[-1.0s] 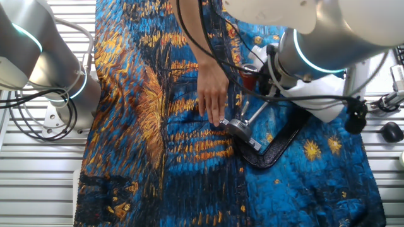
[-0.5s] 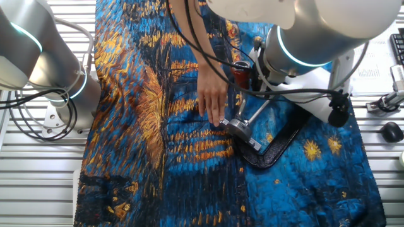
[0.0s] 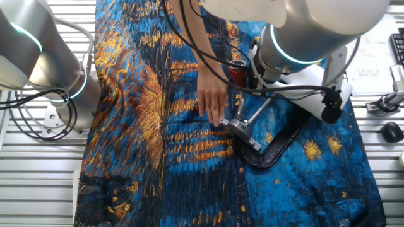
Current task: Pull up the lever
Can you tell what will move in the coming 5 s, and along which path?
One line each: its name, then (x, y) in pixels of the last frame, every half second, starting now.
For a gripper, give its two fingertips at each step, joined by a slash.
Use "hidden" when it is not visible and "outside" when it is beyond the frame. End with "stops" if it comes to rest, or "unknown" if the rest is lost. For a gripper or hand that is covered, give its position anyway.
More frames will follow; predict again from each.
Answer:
metal lever with red knob: (239, 83) (239, 83) (239, 83) (239, 83) (239, 83) (239, 83) (237, 82) (233, 81) (231, 81) stops
gripper: (252, 79)/(252, 79) (259, 85)/(259, 85) (269, 92)/(269, 92) (260, 90)/(260, 90) (260, 84)/(258, 91) (254, 82)/(252, 89) (245, 84)/(245, 84) (243, 79)/(243, 79) (241, 79)/(241, 79) (237, 77)/(237, 77) (237, 77)/(237, 77)

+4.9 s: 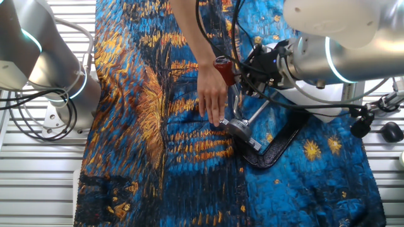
gripper: (238, 77)/(238, 77) (237, 77)/(237, 77) (237, 77)/(237, 77) (235, 78)/(235, 78) (235, 76)/(235, 76) (235, 76)/(235, 76) (243, 82)/(243, 82) (261, 91)/(261, 91) (271, 96)/(271, 96) (272, 100)/(272, 100) (273, 100)/(273, 100)

